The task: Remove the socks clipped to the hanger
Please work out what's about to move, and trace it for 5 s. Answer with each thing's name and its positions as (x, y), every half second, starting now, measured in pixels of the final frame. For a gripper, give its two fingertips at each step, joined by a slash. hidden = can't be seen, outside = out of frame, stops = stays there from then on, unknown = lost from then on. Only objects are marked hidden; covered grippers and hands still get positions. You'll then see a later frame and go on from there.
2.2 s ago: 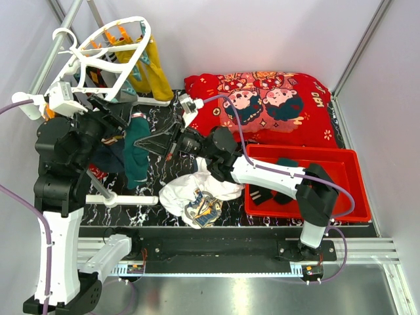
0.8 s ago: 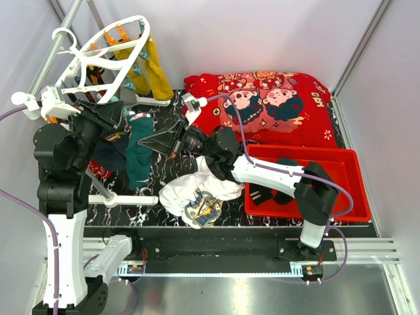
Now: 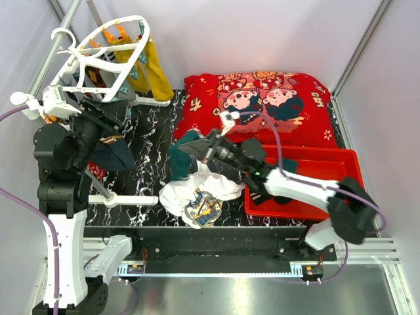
teal sock: (182, 154) (245, 168) (278, 177) (278, 172) (280, 172) stops
navy sock: (117, 152) (115, 152) (114, 152) (116, 152) (116, 152) (117, 153) (117, 155) (123, 153) (130, 152) (135, 150) (138, 155)
robot's left gripper: (116, 106)/(126, 100) (123, 107)/(136, 102) (127, 105)/(142, 101) (127, 103)/(145, 102) (125, 102)/(144, 103) (111, 115)/(134, 114) (96, 129)/(122, 123) (84, 135)/(111, 125) (87, 129)/(107, 119) (95, 130)/(109, 120) (99, 124)/(106, 119)
robot's right gripper: (179, 146)/(179, 146) (256, 148)/(256, 148) (274, 163)/(290, 171) (237, 139)/(256, 140) (170, 141)/(180, 129) (125, 152)/(132, 137) (121, 151)/(121, 151) (135, 144)/(135, 144) (137, 147)/(137, 147) (138, 149)/(138, 149) (140, 151)/(140, 151)

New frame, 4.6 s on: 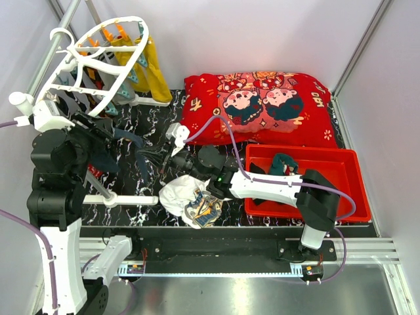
navy sock: (135, 150) (139, 156) (146, 161) (223, 163) (278, 179) (280, 192) stops
navy sock: (101, 156) (101, 156) (101, 155) (103, 155) (114, 151) (121, 148) (115, 153) (115, 155) (118, 154) (132, 152) (136, 149)
robot's left gripper: (95, 128)/(108, 119) (100, 122)/(104, 119) (103, 119)/(103, 118) (101, 115)/(104, 114) (115, 110)/(122, 107) (120, 108)/(135, 103) (115, 105)/(135, 103) (100, 112)/(125, 111) (88, 122)/(115, 119) (89, 132)/(117, 127) (92, 130)/(116, 123)
robot's right gripper: (139, 150)/(139, 150) (140, 151)/(140, 151) (149, 152)/(149, 152) (236, 150)/(236, 150) (281, 164)/(292, 169) (230, 148)/(249, 145) (161, 147)/(170, 133) (121, 158)/(126, 141) (109, 156)/(111, 148) (128, 157)/(128, 157) (135, 152)/(135, 152)

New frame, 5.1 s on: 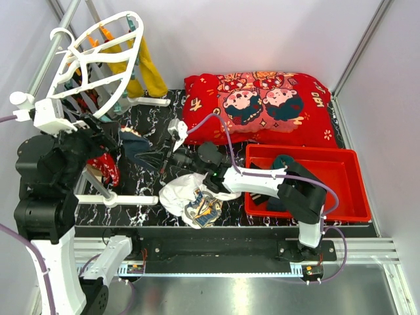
navy sock: (136, 149) (139, 154) (139, 157) (139, 160) (139, 160) (146, 170) (188, 172) (255, 162) (293, 181) (306, 195) (308, 198)
robot's left gripper: (93, 129)/(116, 122) (98, 127)/(119, 119) (101, 130)/(121, 119) (106, 127)/(119, 117) (109, 124)/(114, 119) (110, 120)/(111, 119) (107, 123)/(120, 113) (118, 129)/(139, 130) (132, 142)/(152, 149) (134, 146)/(154, 155) (134, 152)/(153, 160)
robot's right gripper: (136, 154)/(136, 154) (138, 156)/(138, 156) (138, 161)/(138, 161) (138, 165)/(138, 165) (138, 166)/(138, 166) (141, 170)/(141, 170) (164, 166)/(164, 166) (247, 146)/(247, 146) (291, 167)/(299, 170) (278, 152)/(303, 160) (275, 146)/(297, 149)

